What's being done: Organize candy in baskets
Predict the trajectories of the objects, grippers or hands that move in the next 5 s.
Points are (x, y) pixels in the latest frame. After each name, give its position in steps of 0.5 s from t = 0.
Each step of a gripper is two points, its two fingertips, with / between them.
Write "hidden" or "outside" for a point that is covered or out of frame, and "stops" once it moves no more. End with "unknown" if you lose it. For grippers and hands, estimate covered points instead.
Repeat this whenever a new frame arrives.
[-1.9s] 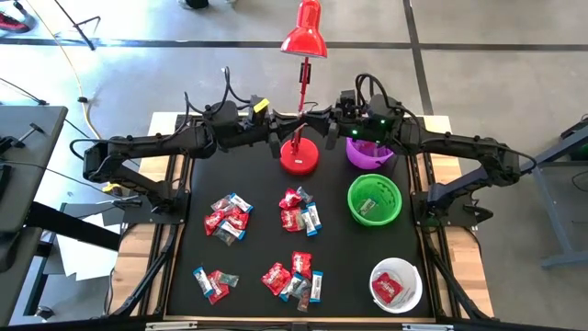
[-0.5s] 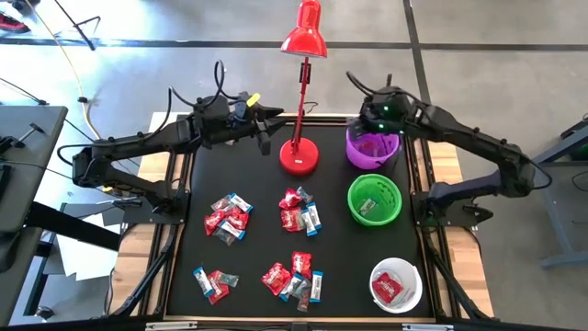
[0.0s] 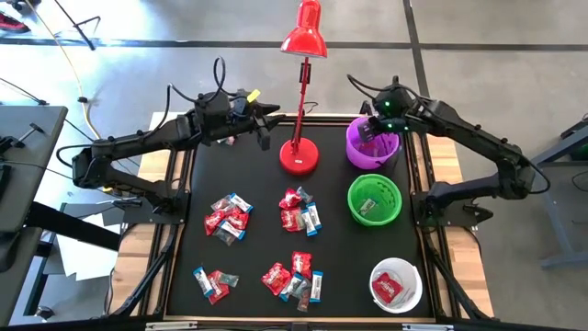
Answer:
pink candy in clear wrapper: (229, 140) (229, 140) hidden hidden hidden hidden hidden hidden hidden hidden (293, 131)
left gripper: (285, 117)/(280, 107) (252, 131)/(252, 121) (228, 141)/(237, 132) (223, 142)/(234, 134) (223, 140)/(233, 133) (222, 139)/(231, 132) (223, 139)/(228, 134) (223, 139)/(227, 135) (231, 137)/(233, 134) (260, 136)/(261, 134) (296, 141)/(296, 138)
right gripper: (365, 141)/(363, 137) (369, 141)/(362, 134) (366, 138)/(359, 130) (358, 132)/(352, 122) (355, 131)/(351, 121) (353, 131)/(349, 121) (352, 135)/(347, 125) (351, 137)/(345, 128) (348, 137)/(343, 128) (333, 135)/(330, 126) (311, 132)/(308, 124)

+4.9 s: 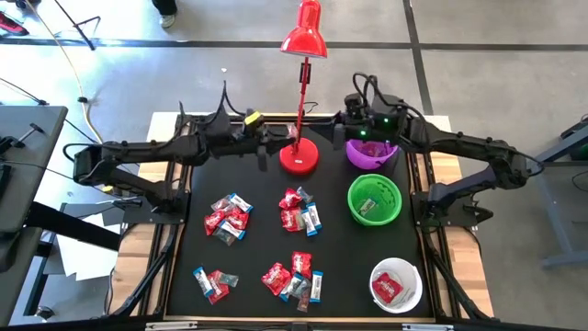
pink candy in clear wrapper: (292, 131) (296, 131) (300, 131) (300, 130) (304, 131) (305, 133) (315, 131) (345, 130) (367, 143) stops
left gripper: (295, 141)/(295, 138) (299, 141)/(299, 138) (303, 141)/(302, 138) (304, 139)/(303, 136) (310, 141)/(308, 137) (314, 144)/(311, 137) (307, 143)/(303, 134) (277, 130)/(272, 120) (219, 66)/(206, 62) (188, 43)/(175, 40) (203, 85)/(197, 78)
right gripper: (311, 131)/(309, 123) (308, 133)/(306, 125) (305, 135)/(303, 127) (304, 135)/(302, 128) (302, 133)/(302, 131) (303, 133)/(303, 131) (313, 131)/(313, 128) (343, 132)/(343, 130) (369, 143)/(367, 140) (375, 143)/(372, 137) (374, 144)/(370, 137)

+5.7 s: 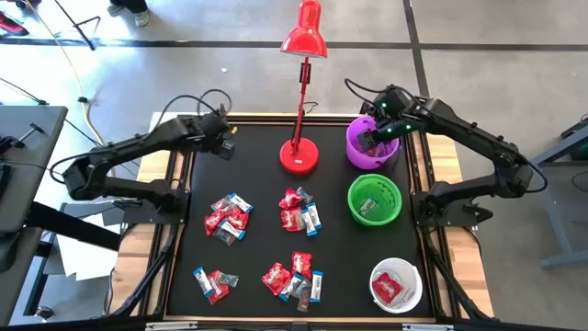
teal candy in clear wrapper: hidden hidden hidden hidden hidden hidden hidden (280, 128) (286, 123) (289, 116) (297, 115)
left gripper: (223, 143)/(227, 131) (226, 149)/(229, 137) (225, 148)/(228, 137) (224, 147)/(226, 138) (223, 146)/(225, 140) (226, 144)/(229, 141) (247, 139)/(249, 137) (282, 133)/(282, 131) (290, 128)/(289, 125) (292, 120)/(292, 117) (301, 120)/(300, 117)
right gripper: (374, 146)/(367, 138) (372, 147)/(365, 139) (370, 147)/(363, 138) (368, 146)/(361, 138) (366, 145)/(360, 137) (364, 145)/(357, 137) (351, 142)/(346, 134) (326, 134)/(323, 126) (310, 127)/(308, 119) (300, 125)/(299, 116) (298, 124)/(298, 115)

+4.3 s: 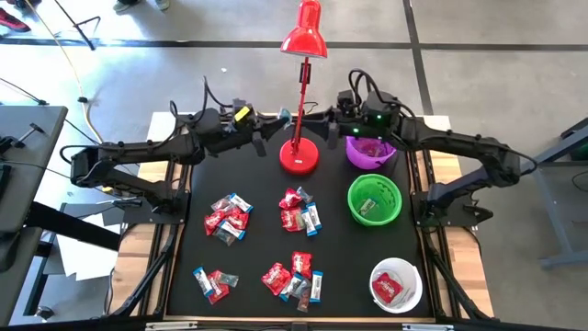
teal candy in clear wrapper: (285, 117) (295, 115) (298, 115) (299, 115) (314, 118) (349, 122) (362, 137) hidden hidden (367, 146) (367, 146)
left gripper: (288, 120)/(288, 118) (298, 120)/(298, 117) (301, 120)/(301, 117) (302, 123)/(301, 116) (298, 129)/(295, 118) (286, 133)/(283, 124) (283, 137)/(281, 128) (265, 149)/(264, 140) (245, 172)/(247, 162) (270, 193)/(272, 183) (288, 201)/(290, 191)
right gripper: (301, 125)/(300, 116) (299, 124)/(298, 115) (298, 123)/(298, 117) (298, 122)/(298, 119) (312, 123)/(312, 120) (348, 127)/(348, 124) (366, 138)/(362, 132) (370, 146)/(365, 139) (364, 160)/(361, 152) (359, 180)/(357, 171) (363, 200)/(361, 191)

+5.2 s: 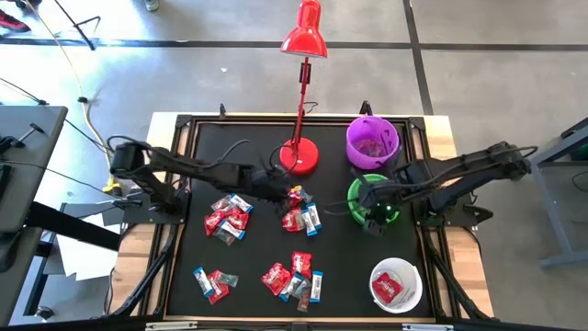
red candy packet: (290, 199) (290, 199) (290, 199) (292, 199) (293, 199) (297, 196) (301, 190) (306, 186) (311, 184) stops
left gripper: (290, 202)/(293, 192) (288, 203)/(292, 193) (288, 202)/(293, 192) (289, 201)/(293, 195) (290, 200)/(292, 197) (293, 197)/(295, 194) (298, 189)/(299, 187) (304, 186)/(304, 183) (310, 183)/(311, 181) stops
right gripper: (367, 208)/(364, 199) (370, 212)/(367, 203) (369, 211)/(366, 202) (368, 211)/(365, 202) (368, 211)/(365, 202) (368, 211)/(364, 202) (361, 209)/(357, 199) (345, 200)/(343, 191) (328, 191)/(327, 181) (317, 184)/(317, 175) (315, 182)/(315, 177)

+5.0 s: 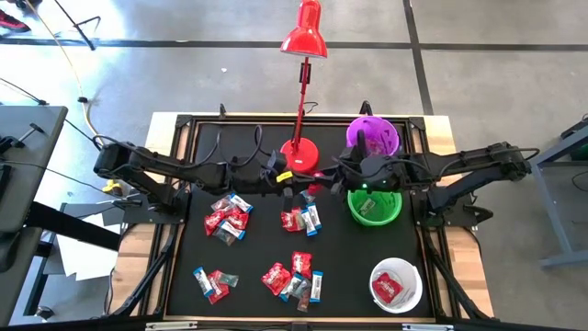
red candy packet: (315, 183) (315, 184) (324, 187) (332, 190) (366, 228) (394, 272) (398, 285) (396, 288) stops
left gripper: (313, 183)/(313, 180) (314, 186)/(313, 177) (314, 192)/(314, 183) (314, 199)/(316, 190) (313, 198)/(315, 189) (313, 194)/(315, 185) (310, 196)/(312, 187) (304, 202)/(307, 192) (299, 208)/(302, 198) (296, 214)/(300, 203) (293, 219)/(298, 208)
right gripper: (315, 182)/(315, 177) (314, 179)/(314, 177) (323, 182)/(323, 179) (332, 184)/(331, 181) (367, 221)/(365, 220) (395, 267)/(392, 265) (397, 277)/(392, 274) (392, 270)/(386, 267) (388, 263)/(380, 259) (382, 251)/(374, 245) (375, 237)/(369, 230)

